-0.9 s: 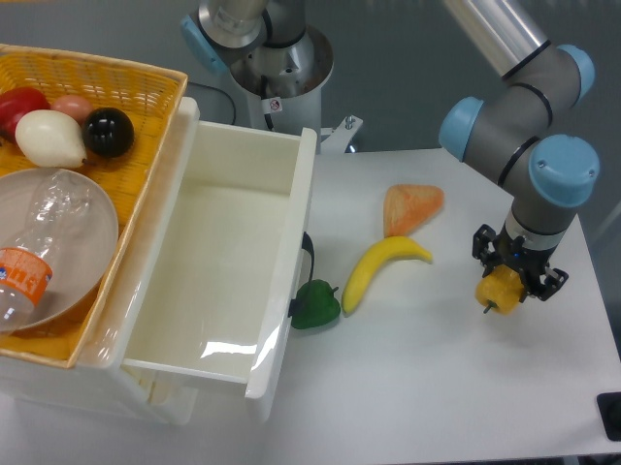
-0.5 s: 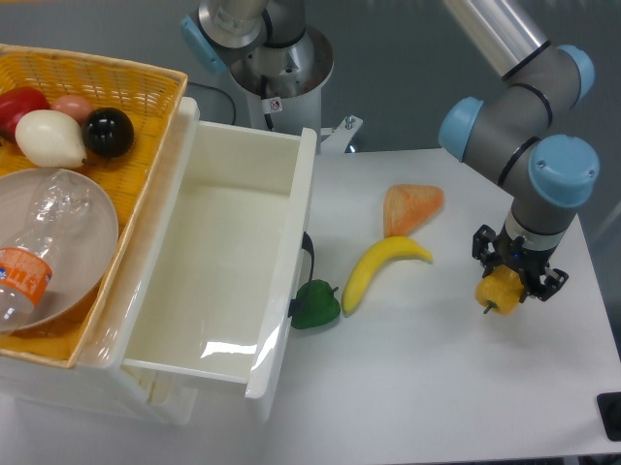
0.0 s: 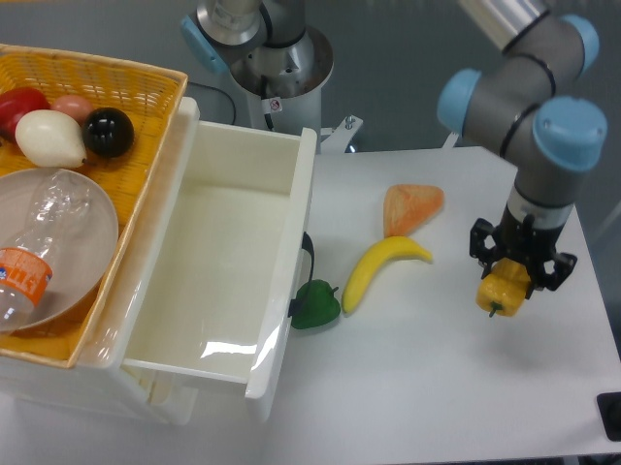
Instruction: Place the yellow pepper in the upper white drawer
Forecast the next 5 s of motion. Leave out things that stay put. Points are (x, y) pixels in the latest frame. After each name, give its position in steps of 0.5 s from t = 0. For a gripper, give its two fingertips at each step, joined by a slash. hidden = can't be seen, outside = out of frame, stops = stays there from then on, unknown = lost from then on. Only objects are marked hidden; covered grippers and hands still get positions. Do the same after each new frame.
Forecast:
yellow bell pepper: (505, 287) (485, 265) (434, 247) (335, 228) (245, 222) (220, 236) (221, 245) (217, 254) (215, 257) (218, 263) (221, 269)
gripper: (506, 287)/(506, 287) (482, 263)/(482, 263) (430, 245)/(430, 245) (340, 219)/(340, 219) (240, 218)/(240, 218) (222, 235)/(222, 235) (226, 245)/(224, 245) (224, 254)/(216, 251) (230, 259)/(206, 249) (237, 261)/(200, 245) (246, 259)/(193, 237)

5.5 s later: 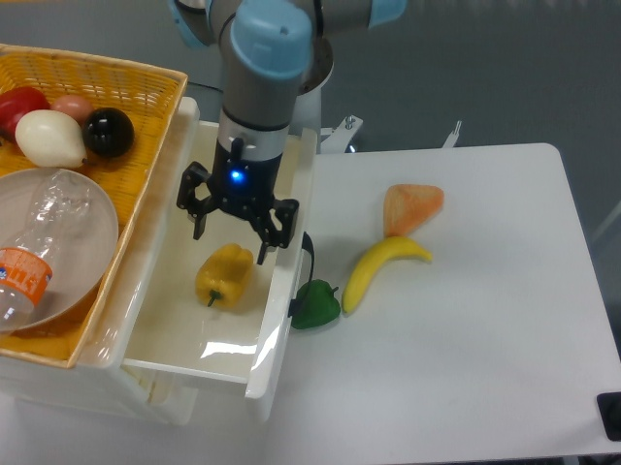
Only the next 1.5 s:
gripper: (256, 259)/(200, 236) (317, 253)/(253, 229) (418, 240)/(360, 211) (475, 230)/(429, 196)

